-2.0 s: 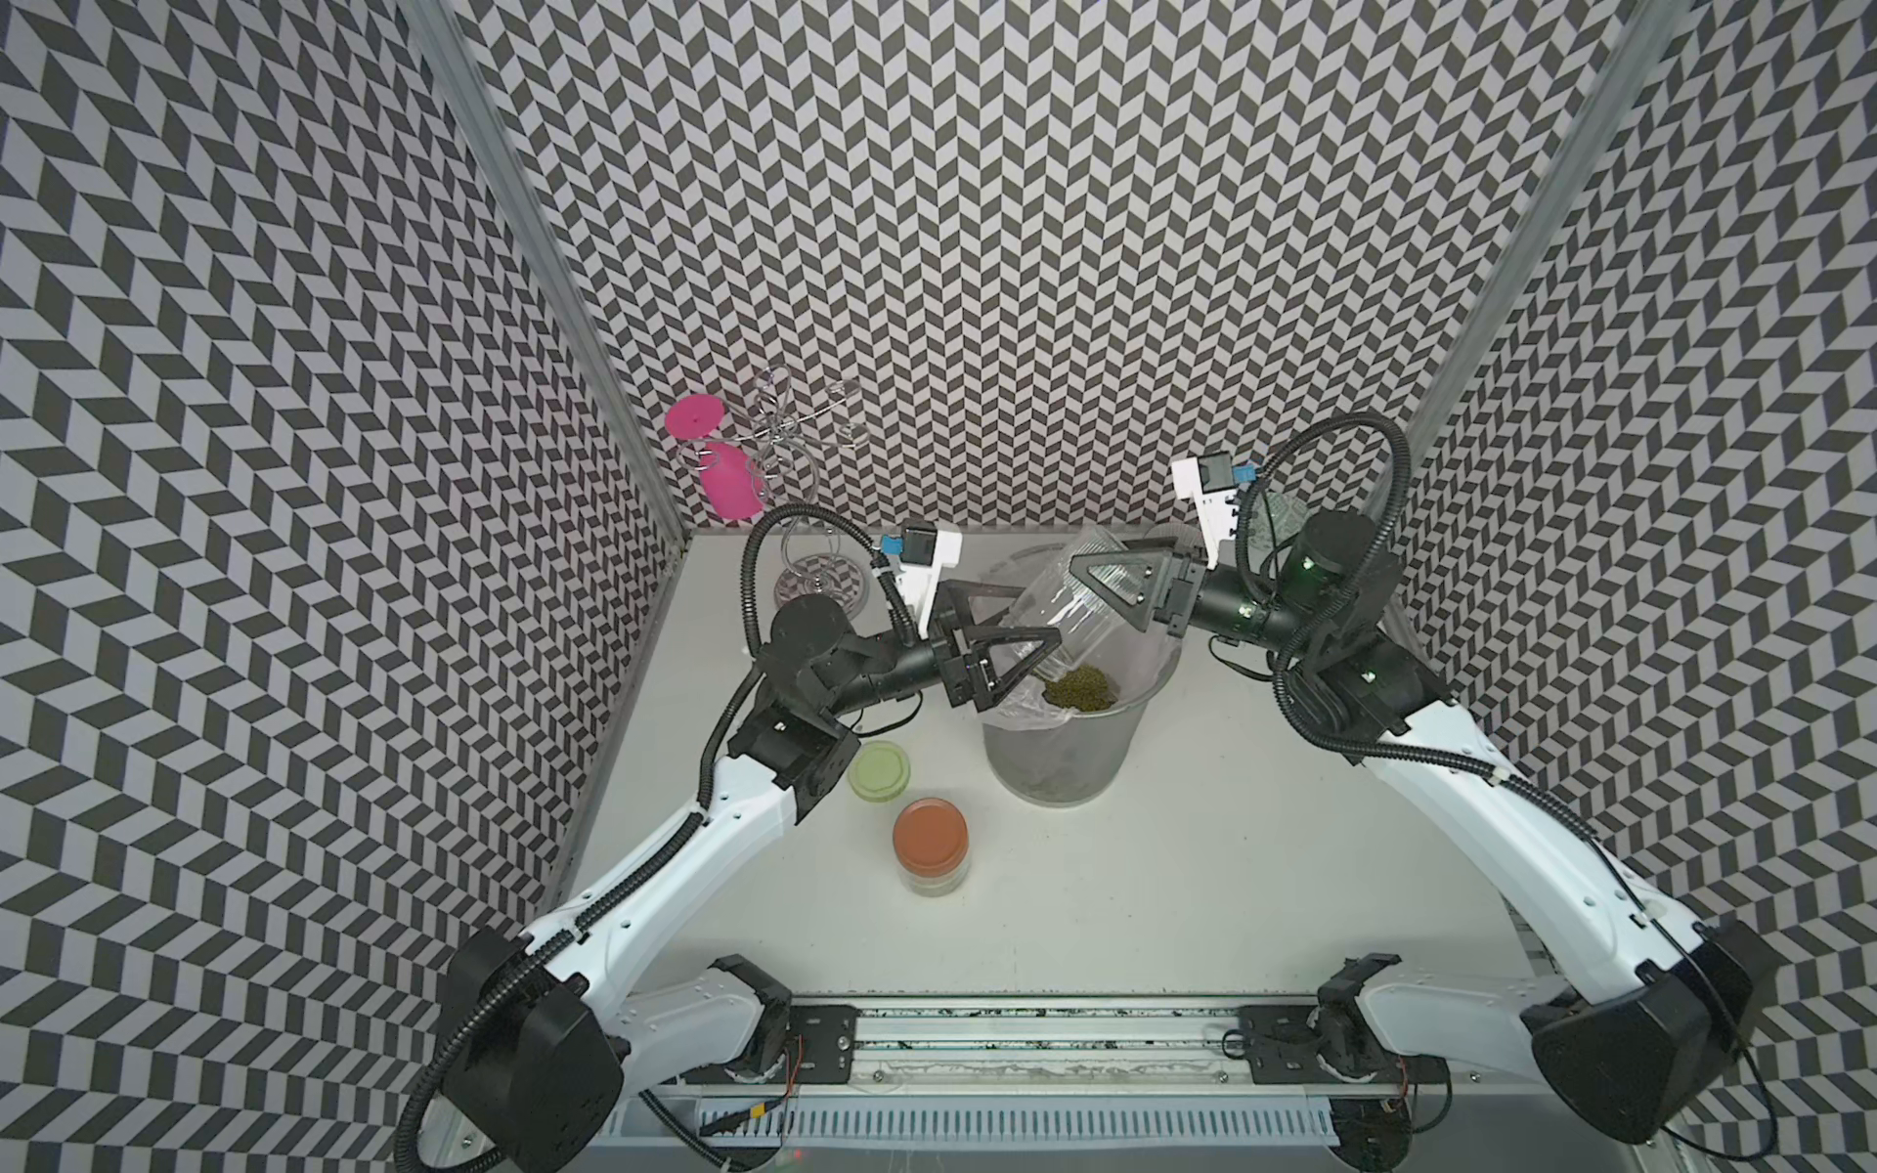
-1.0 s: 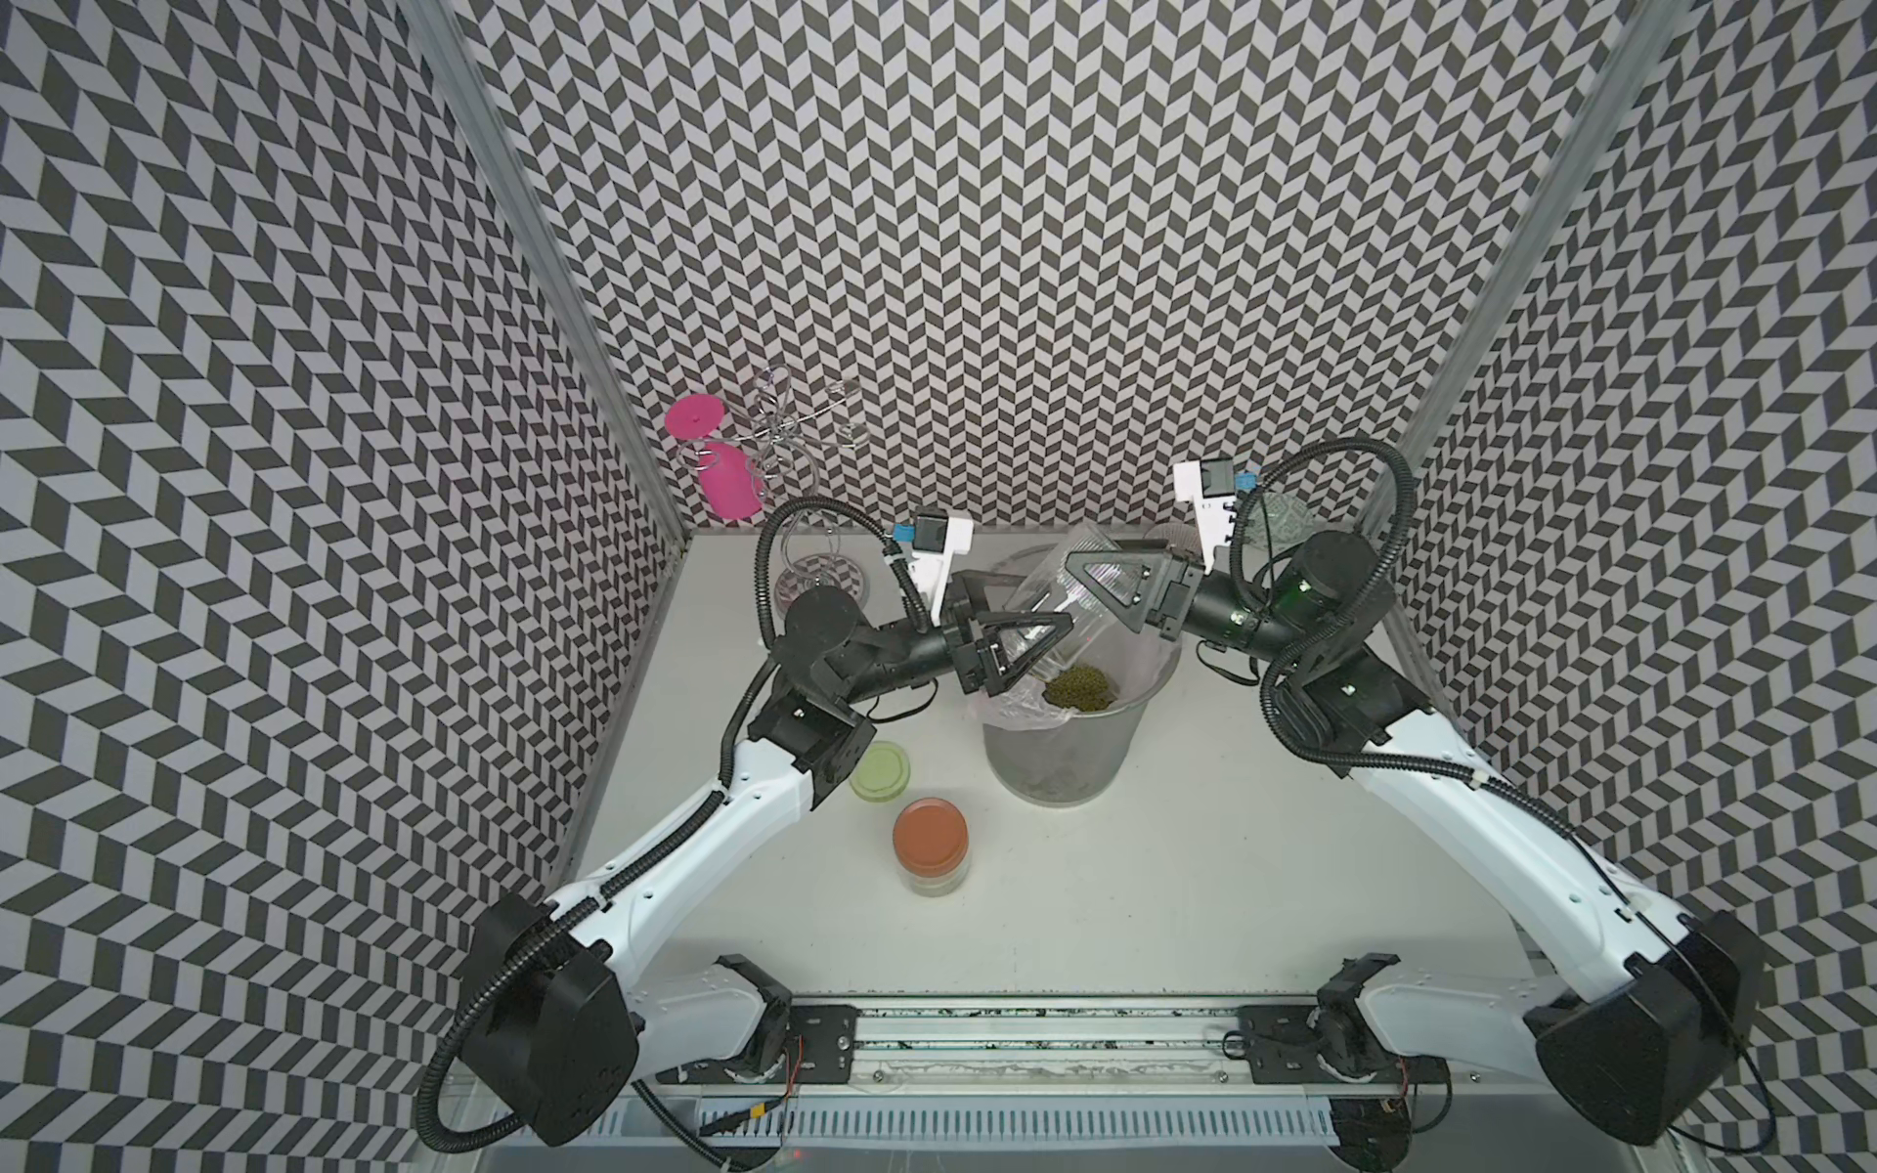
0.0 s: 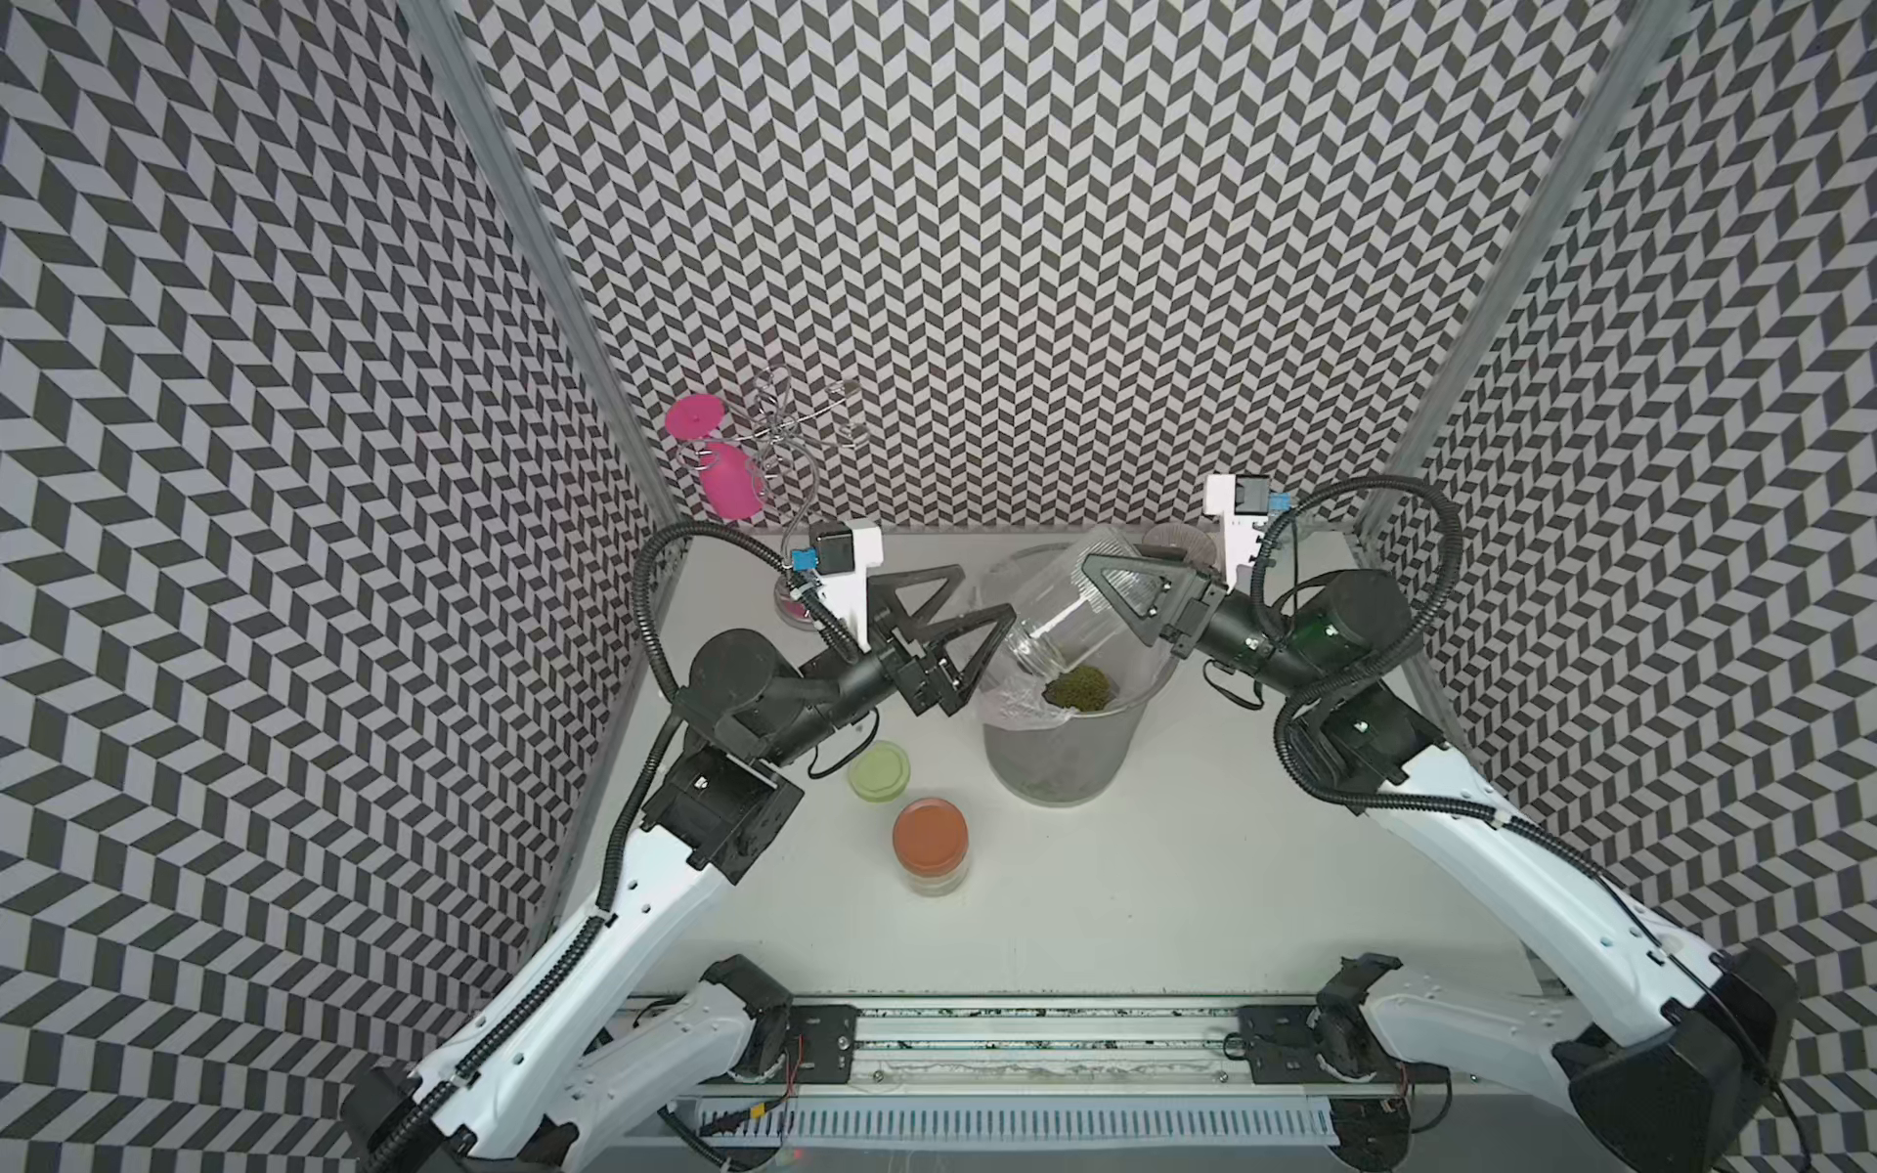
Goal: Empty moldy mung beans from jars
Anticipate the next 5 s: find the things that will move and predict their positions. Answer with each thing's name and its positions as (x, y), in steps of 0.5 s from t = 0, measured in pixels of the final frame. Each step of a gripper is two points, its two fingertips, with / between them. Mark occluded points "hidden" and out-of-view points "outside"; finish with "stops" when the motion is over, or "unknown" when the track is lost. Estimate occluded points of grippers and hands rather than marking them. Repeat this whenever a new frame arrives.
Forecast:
empty clear jar: (1067, 616) (1070, 591) (1069, 586) (1060, 586) (1043, 588) (1001, 569) (924, 528) (904, 608) stops
robot's left gripper: (963, 572)/(1013, 609) (1005, 614)/(1034, 638) (1026, 612)/(1042, 639) (1049, 614)/(1054, 622) (1048, 603)/(1050, 608) (1024, 579)/(1029, 581) (921, 525)/(930, 525) (924, 607)/(932, 607) (933, 608)/(940, 608) (914, 598)/(973, 602) (909, 563)/(975, 565)
robot's right gripper: (1088, 558)/(1094, 548) (1087, 543)/(1091, 535) (1075, 542)/(1078, 538) (1070, 544)/(1073, 539) (1075, 543)/(1072, 544) (1096, 540)/(1105, 538) (1146, 535)/(1152, 525) (1101, 578)/(1119, 574) (1097, 594)/(1121, 588) (1096, 598)/(1120, 591) (1068, 625)/(1113, 603)

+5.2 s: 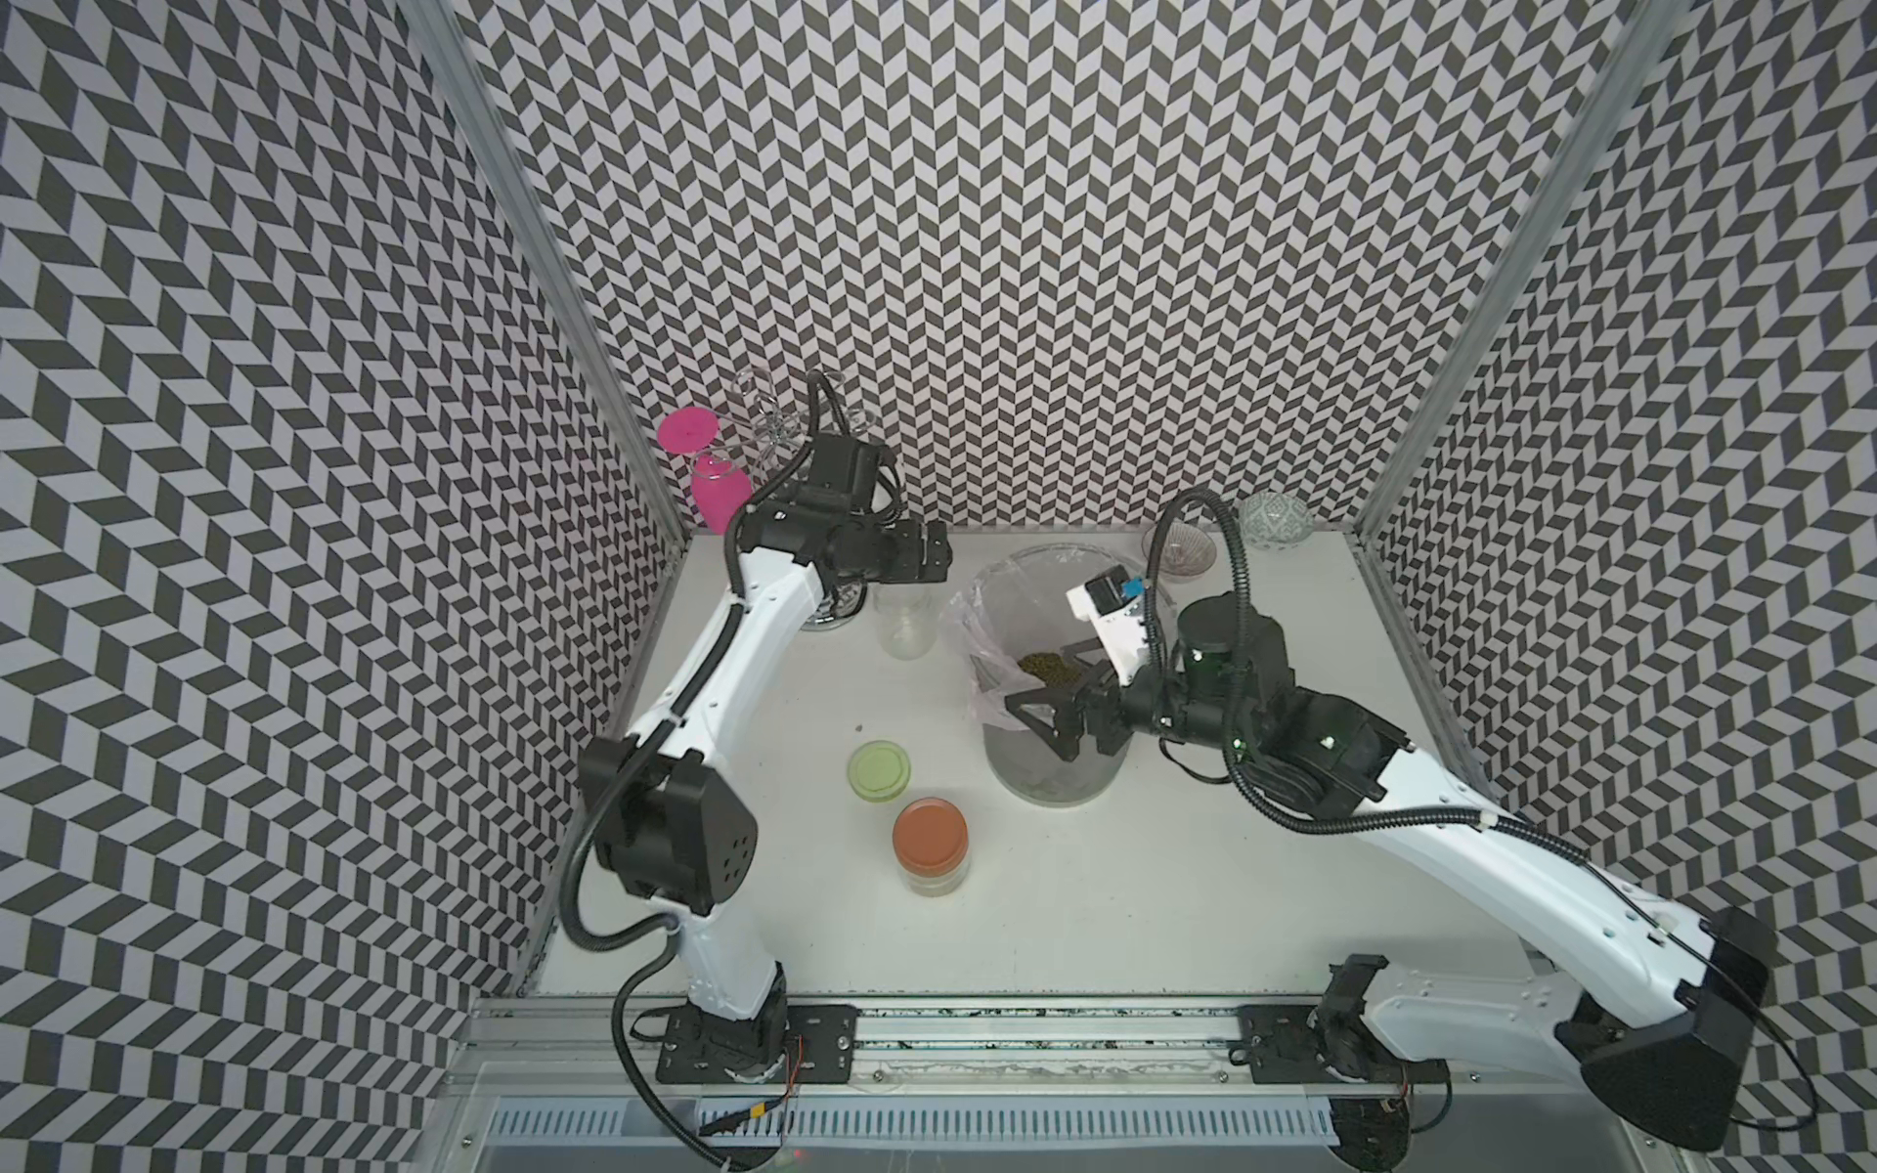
clear jar with mung beans: (933, 850) (933, 850) (938, 853) (944, 856) (950, 859) (985, 839) (1029, 786) (1046, 702) (1061, 628) (1069, 611) (1070, 616)
orange lid: (930, 836) (930, 836) (936, 840) (943, 844) (950, 847) (988, 818) (1046, 761) (1067, 674) (1089, 596) (1101, 580) (1103, 586)
robot's left gripper: (878, 561)/(950, 558) (826, 686)/(898, 669) (813, 728)/(884, 710) (811, 723)/(881, 705) (813, 723)/(882, 711) (862, 716)/(926, 726) (924, 712)/(983, 753) (950, 621)/(1023, 680) (990, 593)/(1058, 671) (1031, 580)/(1085, 669) (1056, 580)/(1101, 655)
robot's right gripper: (1010, 698)/(1062, 653) (904, 840)/(964, 771) (898, 853)/(959, 793) (901, 860)/(951, 810) (924, 873)/(973, 821) (959, 847)/(1010, 797) (1027, 779)/(1077, 738) (1029, 699)/(1072, 661) (1062, 597)/(1100, 578) stops

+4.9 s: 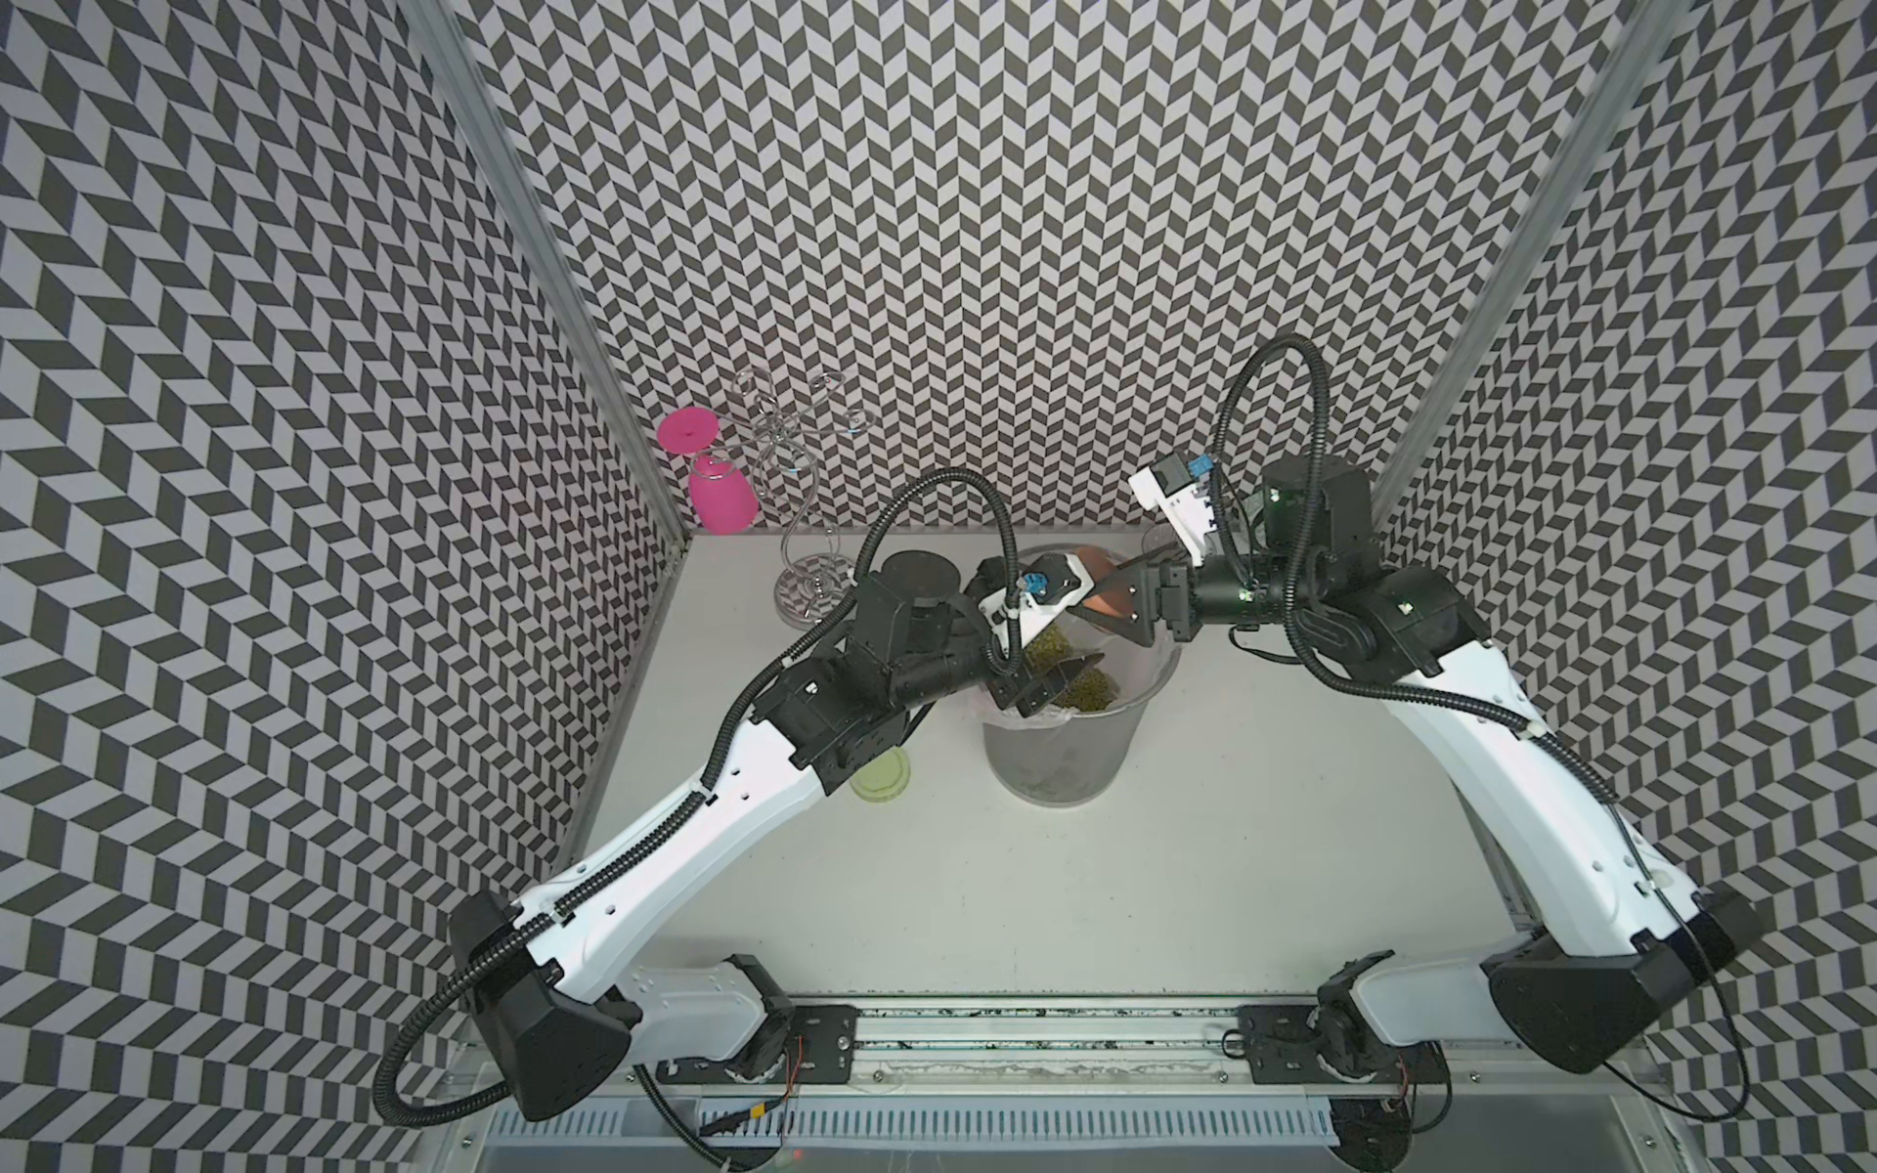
clear jar with mung beans: (1070, 616) (1070, 616) (1060, 612) (1042, 603) (1024, 587) (1035, 600) (1041, 608) (1041, 610) (1041, 610) (1034, 602) (1027, 596)
orange lid: (1103, 586) (1106, 586) (1096, 582) (1081, 571) (1065, 552) (1072, 564) (1076, 573) (1076, 575) (1077, 576) (1072, 568) (1065, 560)
robot's left gripper: (1056, 582)/(1100, 657) (1059, 579)/(1108, 660) (1056, 579)/(1095, 648) (1050, 576)/(1076, 635) (1032, 559)/(1060, 616) (1040, 568)/(1080, 632) (1030, 567)/(1076, 631) (1023, 564)/(1070, 628) (1029, 571)/(1073, 637) (1029, 570)/(1068, 636) (1011, 558)/(1057, 622)
robot's right gripper: (1068, 601)/(1095, 583) (1071, 598)/(1098, 580) (1073, 596)/(1097, 574) (1072, 587)/(1076, 556) (1077, 575)/(1091, 548) (1067, 541)/(1101, 540) (1046, 569)/(1080, 569) (1049, 566)/(1081, 566) (1053, 581)/(1079, 574) (1062, 596)/(1061, 553) (1052, 572)/(1067, 562)

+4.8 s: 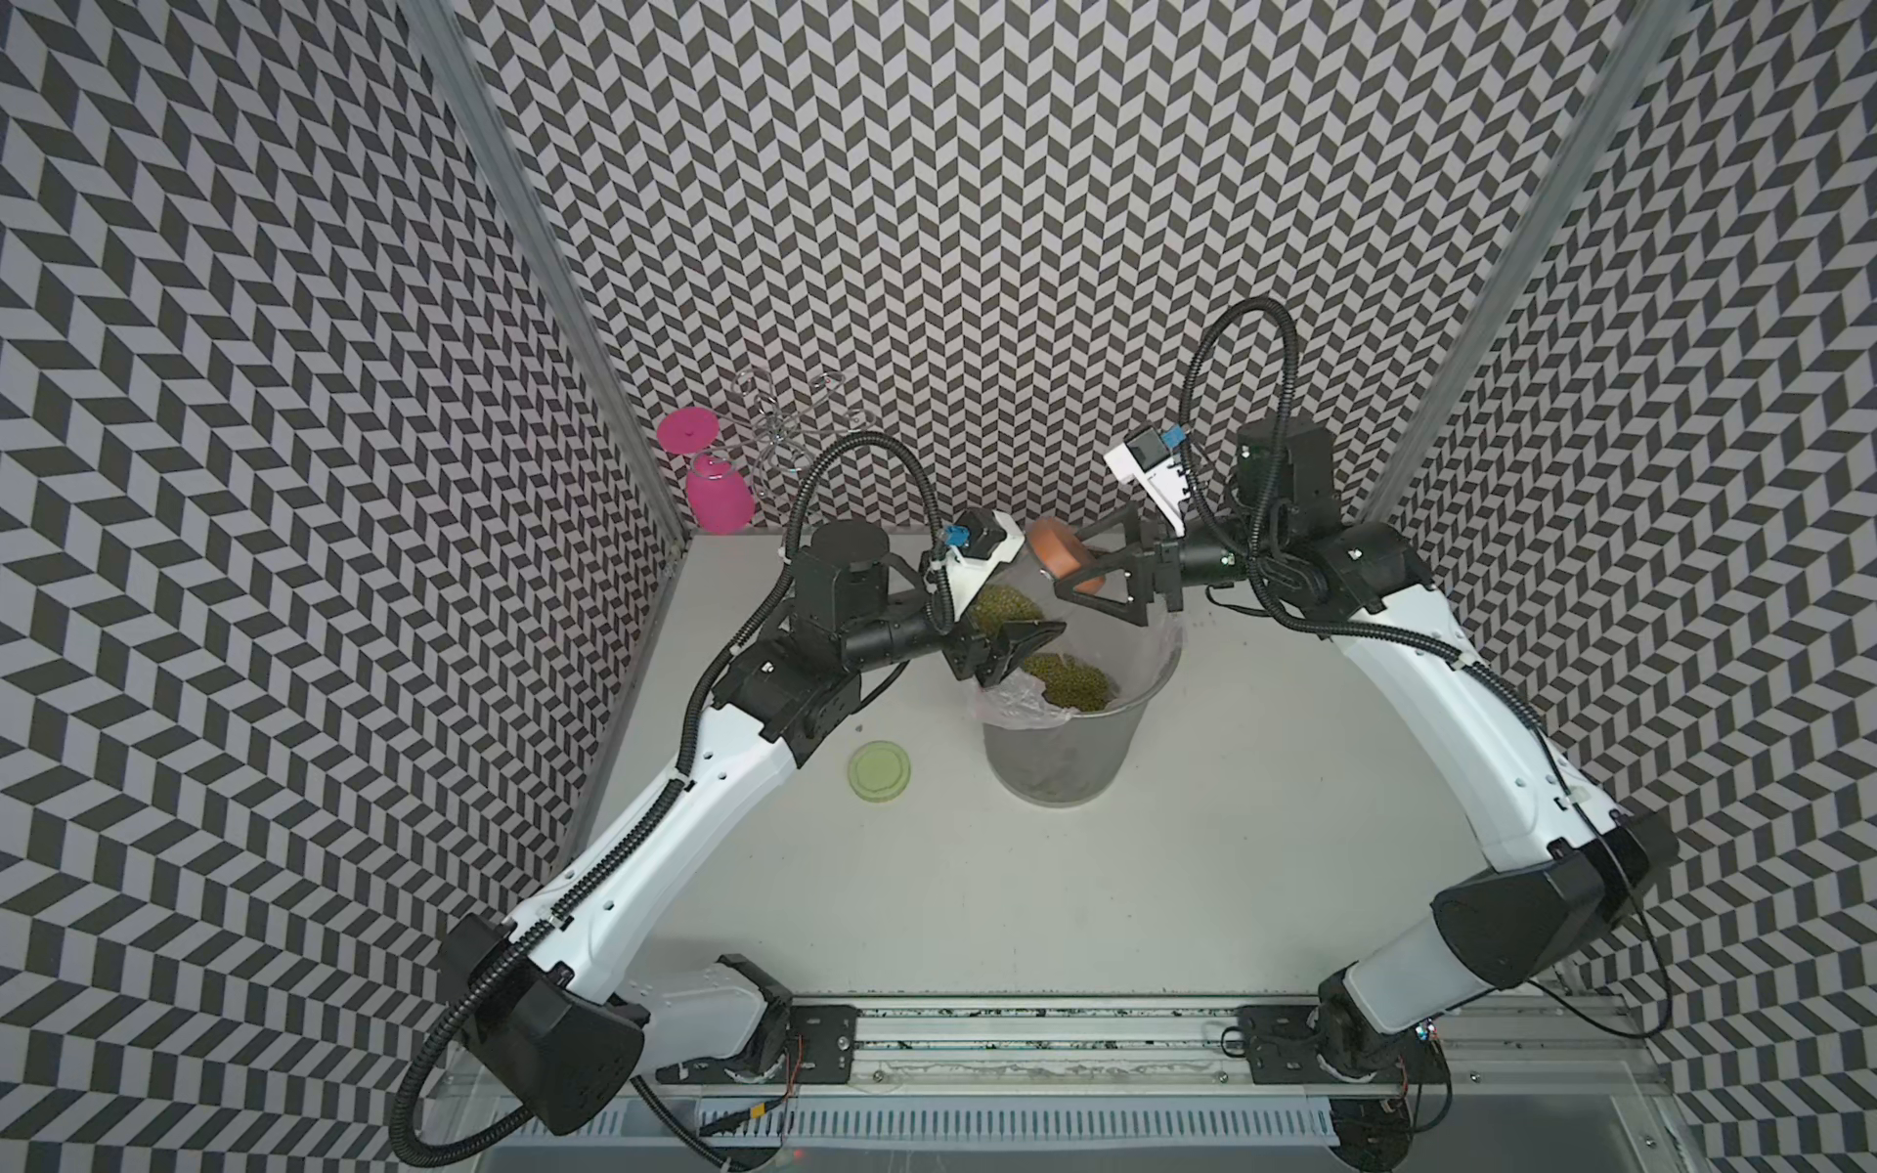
clear jar with mung beans: (1024, 589) (1032, 607) (1029, 601) (1030, 602) (1033, 605) (1029, 602) (1027, 601) (1008, 591) (941, 579) (914, 600) (909, 607)
orange lid: (1062, 554) (1070, 569) (1065, 560) (1066, 562) (1070, 567) (1072, 564) (1081, 608) (1097, 692) stops
robot's left gripper: (1019, 559)/(1061, 624) (1017, 559)/(1063, 627) (1013, 554)/(1060, 622) (1013, 557)/(1061, 624) (1019, 570)/(1063, 637) (1029, 573)/(1066, 641) (1027, 569)/(1065, 637) (1017, 562)/(1060, 626) (913, 552)/(968, 593) (899, 580)/(955, 616) (891, 580)/(949, 618)
robot's right gripper: (1058, 587)/(1064, 548) (1052, 528)/(1072, 540) (1036, 550)/(1063, 561) (1038, 557)/(1063, 561) (1045, 588)/(1055, 560) (1072, 594)/(1056, 550) (1069, 584)/(1068, 547) (1049, 564)/(1069, 538) (1077, 532)/(1121, 522) (1043, 631)/(1089, 617) (1051, 684)/(1095, 666)

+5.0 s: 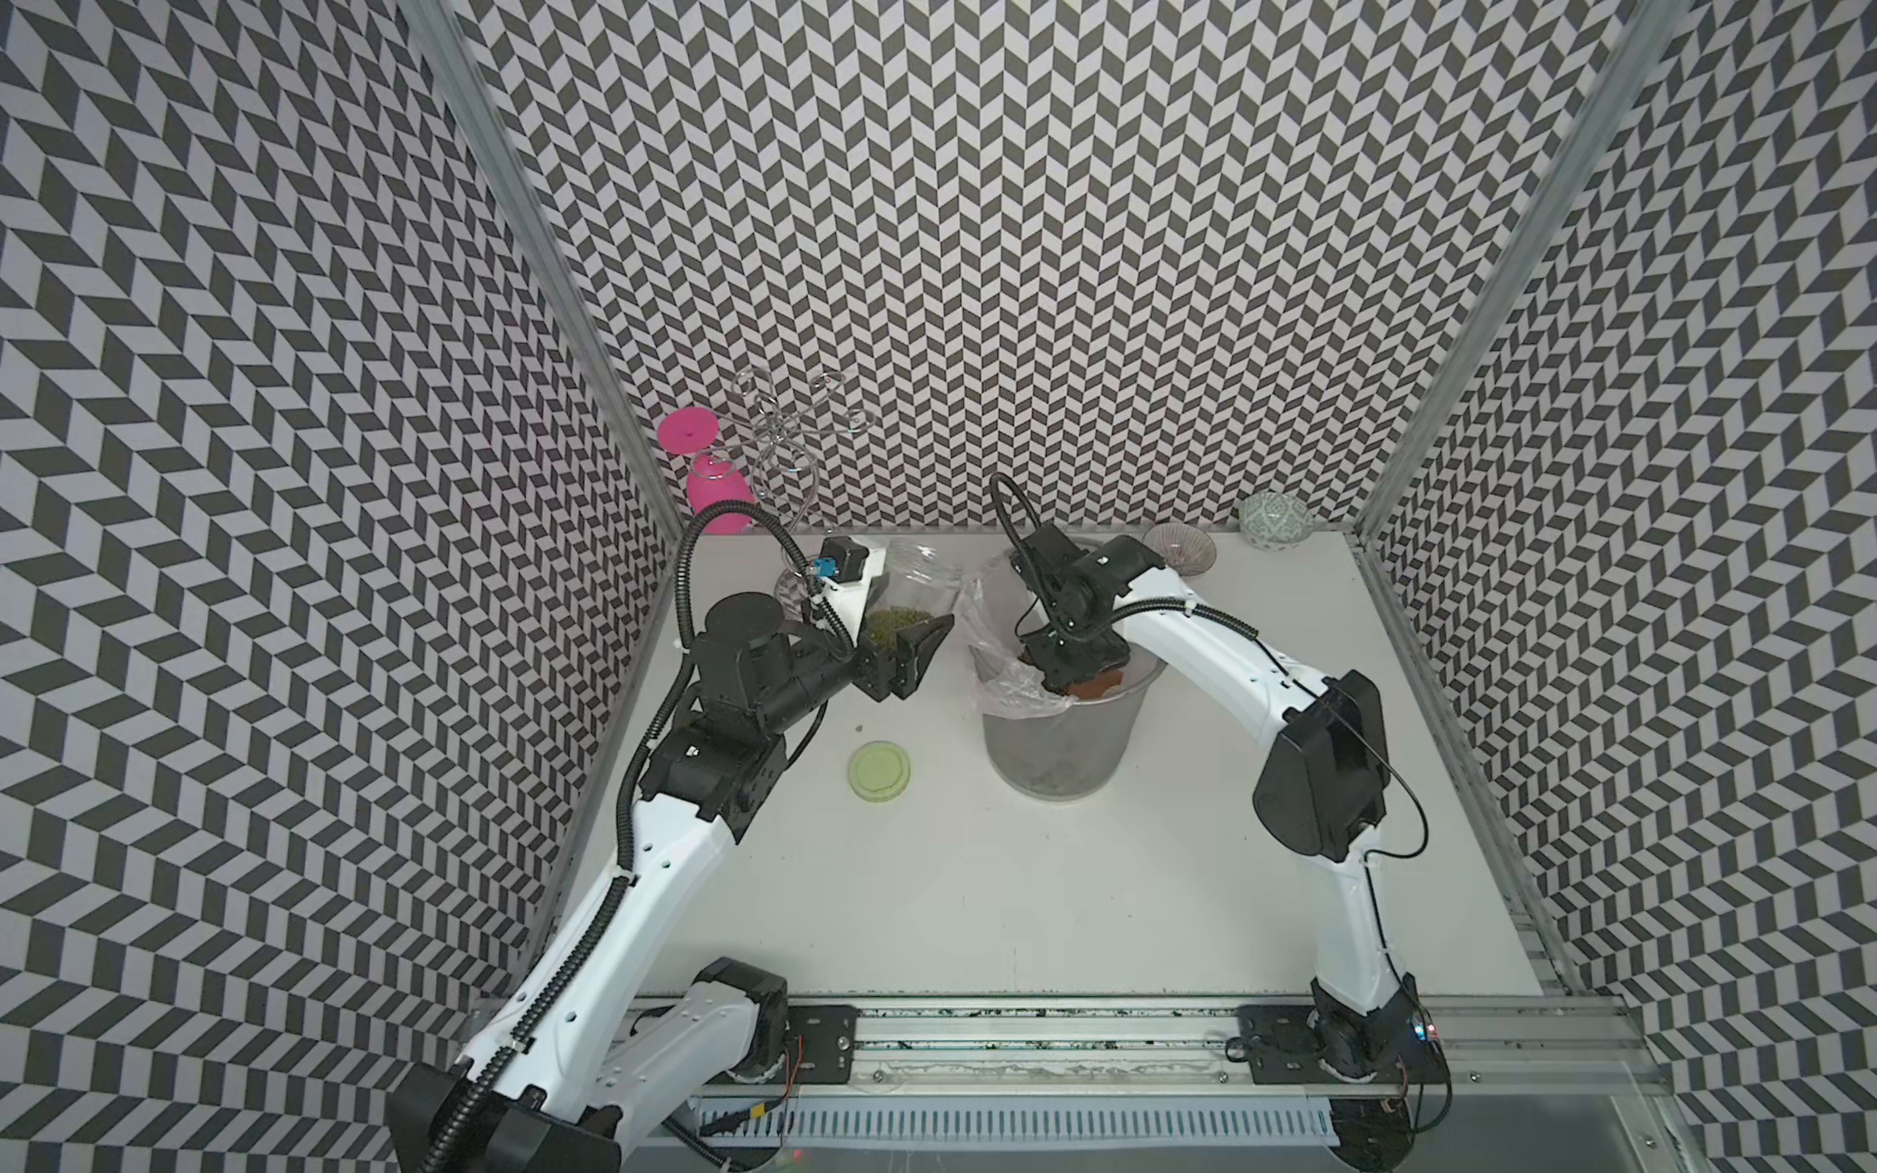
robot's right gripper: (1050, 682)/(1094, 664) (1076, 701)/(1118, 681) (1085, 713)/(1108, 702) (1088, 709)/(1094, 706) (1087, 666)/(1091, 665) (1057, 707)/(1094, 694) (1061, 719)/(1072, 715) (1062, 696)/(1065, 695) (1048, 677)/(1082, 669) (1050, 700)/(1082, 691) (1061, 709)/(1065, 708)

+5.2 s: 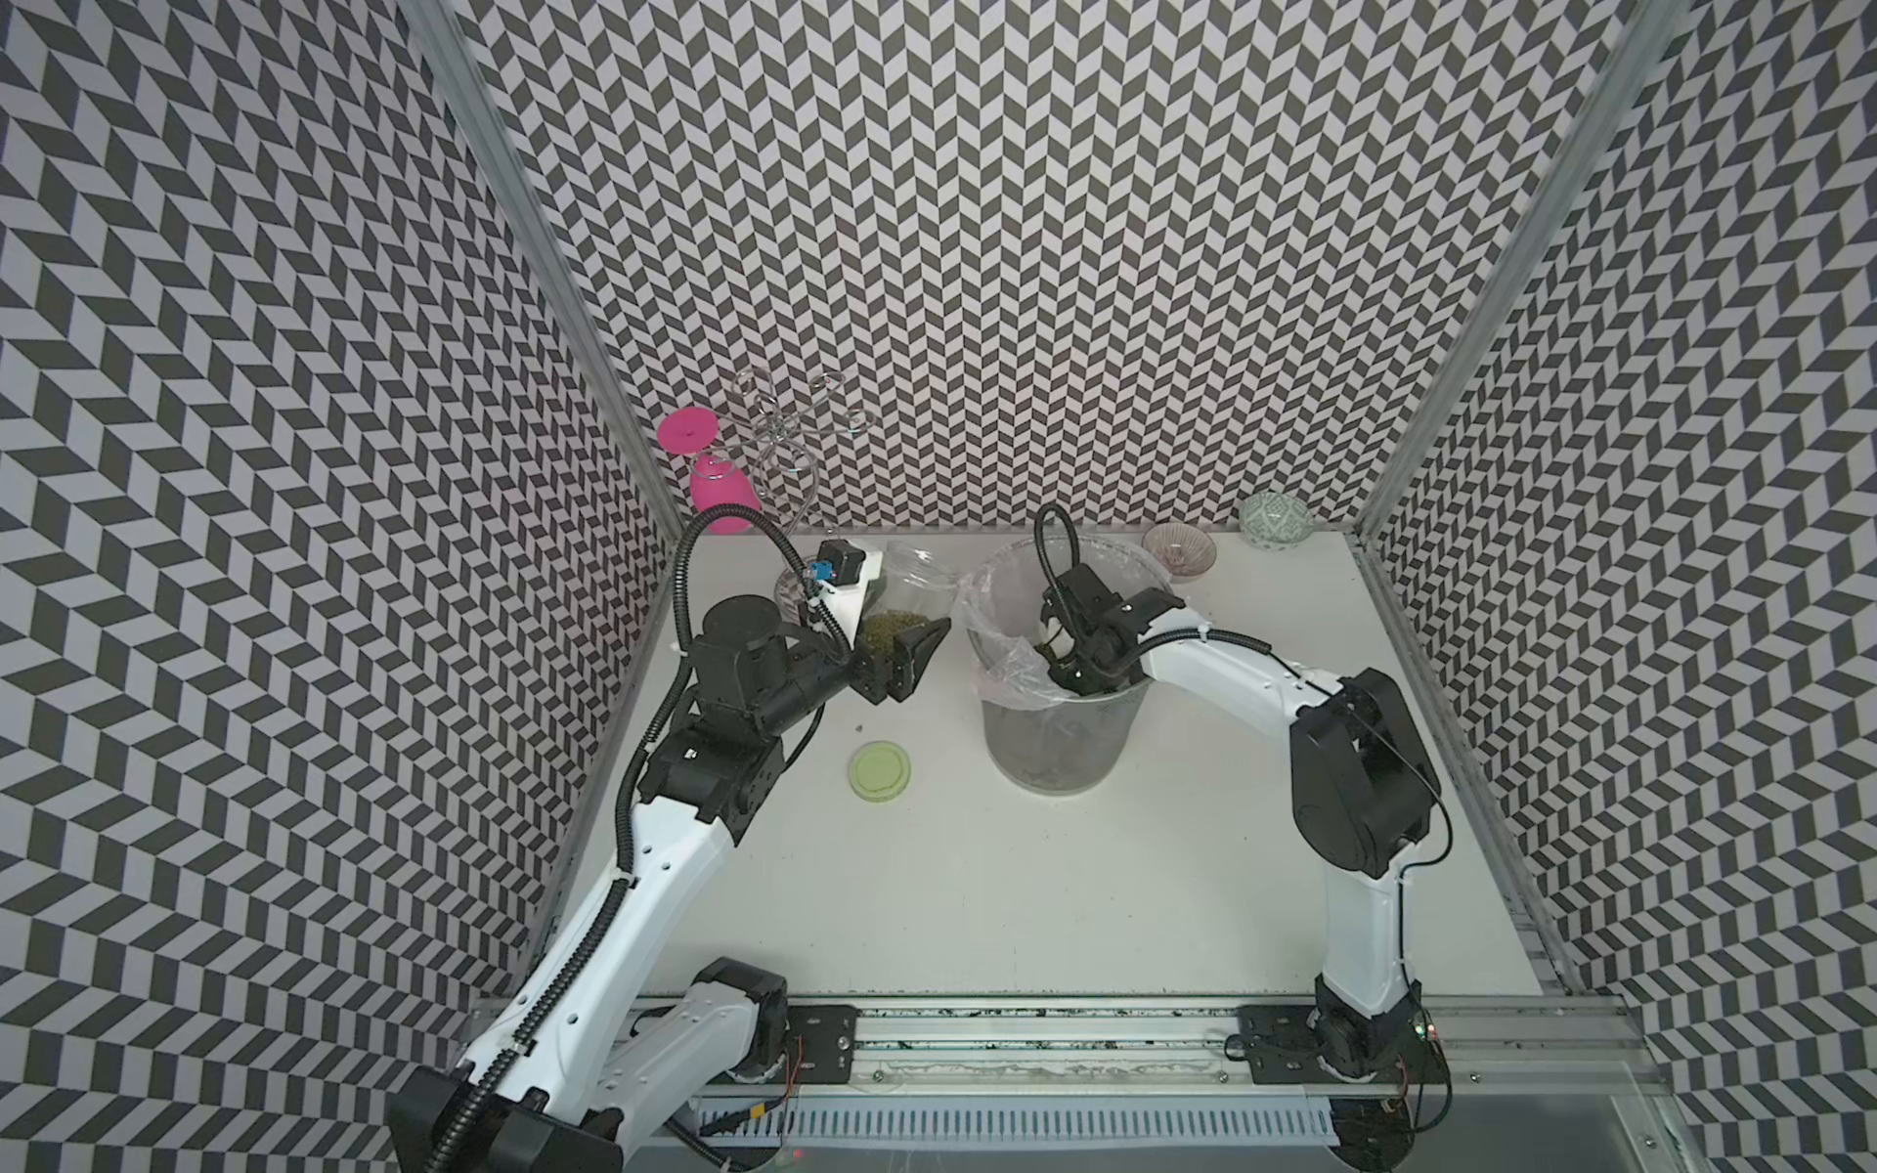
robot's right gripper: (1060, 708)/(1063, 707) (1066, 651)/(1069, 650) (1062, 683)/(1106, 667) (1066, 687)/(1083, 681) (1063, 672)/(1070, 670) (1065, 663)/(1091, 655) (1064, 621)/(1112, 610) (1032, 581)/(1065, 573) (1070, 682)/(1092, 674) (1079, 707)/(1120, 691) (1085, 723)/(1140, 701)

